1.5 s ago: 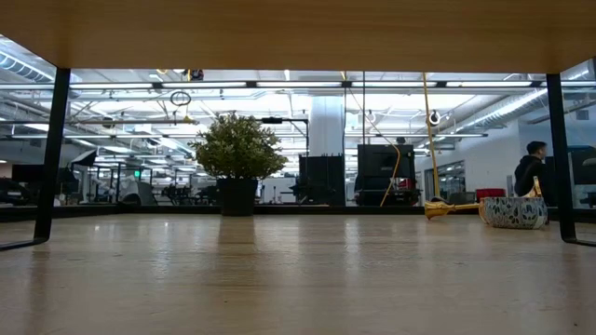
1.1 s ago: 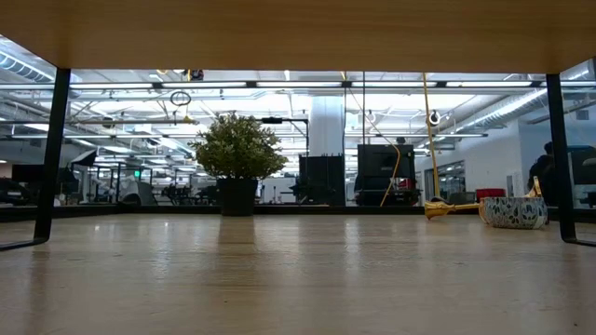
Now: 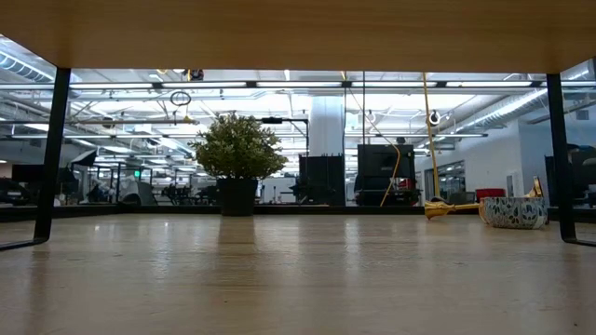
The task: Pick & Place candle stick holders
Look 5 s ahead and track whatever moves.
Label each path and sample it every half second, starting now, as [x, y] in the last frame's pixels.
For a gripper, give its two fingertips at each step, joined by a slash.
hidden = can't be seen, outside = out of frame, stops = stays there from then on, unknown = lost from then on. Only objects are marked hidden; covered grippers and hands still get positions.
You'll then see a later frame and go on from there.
black robot gripper: outside outside outside outside [474, 76]/[482, 74] [473, 114]/[479, 113] [470, 142]/[476, 141] [507, 156]/[513, 154] [516, 159]/[530, 153] [517, 160]/[539, 150] [515, 169]/[542, 163]

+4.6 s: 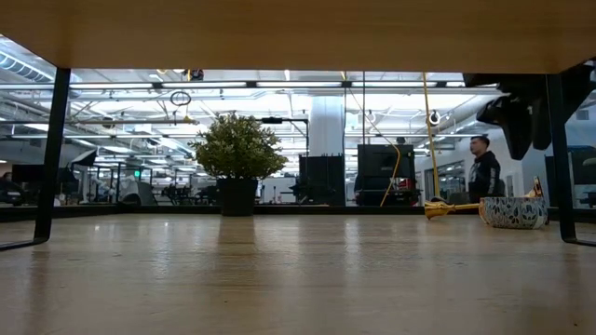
white patterned ceramic candle holder: [514, 212] [514, 212] [514, 212] [514, 212] [514, 212] [510, 212] [507, 212] [506, 212] [505, 212] [499, 208] [467, 157]
black robot gripper: [517, 160]/[541, 149] [514, 172]/[542, 166] [512, 183]/[542, 184] [521, 191]/[555, 197] [499, 187]/[547, 195] [488, 207]/[539, 207] [482, 207]/[536, 205] [479, 207]/[534, 205] [481, 212]/[534, 210] [479, 216]/[528, 214] [451, 158]/[489, 162]

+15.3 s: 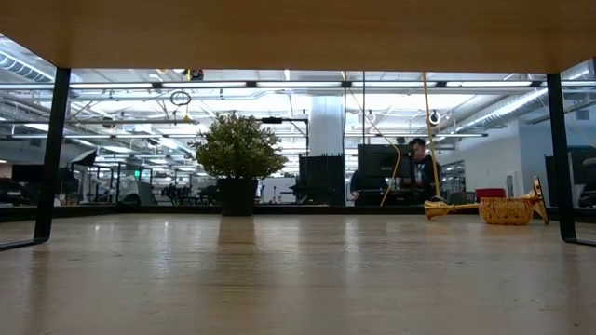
gold candlestick holder: [488, 205] [488, 205] [488, 205] [488, 205] [488, 205] [488, 205] [488, 205] [481, 198] [464, 180] [446, 163] [426, 132]
amber glass bowl: [507, 211] [507, 211] [507, 211] [507, 211] [507, 211] [507, 211] [507, 211] [503, 211] [495, 211] [487, 211] [482, 211]
black robot gripper: outside outside [457, 137]/[463, 135] [464, 170]/[470, 169] [459, 185]/[467, 184] [461, 195]/[470, 194] [462, 202]/[471, 201] [458, 199]/[467, 198] [445, 182]/[453, 180] [432, 165]/[440, 162] [425, 155]/[432, 152]

